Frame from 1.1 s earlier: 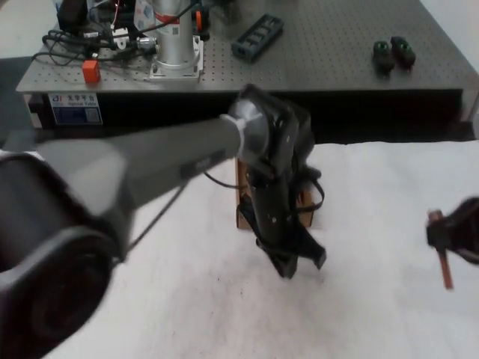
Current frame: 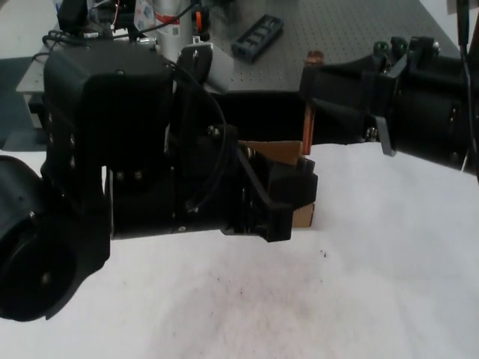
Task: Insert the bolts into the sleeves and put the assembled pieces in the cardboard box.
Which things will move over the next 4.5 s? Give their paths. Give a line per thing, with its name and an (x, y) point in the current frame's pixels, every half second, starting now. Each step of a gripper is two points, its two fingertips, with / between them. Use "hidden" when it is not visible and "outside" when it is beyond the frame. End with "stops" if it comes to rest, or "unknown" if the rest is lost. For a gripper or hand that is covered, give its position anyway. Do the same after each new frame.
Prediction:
copper-colored bolt: (311, 102) (310, 107) (299, 119) (270, 132) (270, 168) (267, 192) (267, 199) stops
black sleeve: (303, 177) (302, 165) (294, 151) (270, 125) (270, 162) (267, 188) (265, 196) stops
left gripper: (315, 188)/(311, 174) (314, 175)/(311, 162) (308, 160)/(303, 148) (284, 136)/(280, 126) (266, 165)/(277, 166) (258, 189)/(275, 190) (228, 193)/(250, 209) (183, 188)/(208, 229) (147, 253)/(165, 284) (114, 335)/(123, 346)
right gripper: (302, 85)/(306, 78) (302, 89)/(306, 83) (318, 116)/(321, 107) (411, 186)/(413, 174) (466, 293)/(467, 279) (468, 343)/(470, 328) (455, 352)/(463, 336) (436, 358)/(454, 341) (415, 358)/(434, 347) (394, 358)/(412, 353)

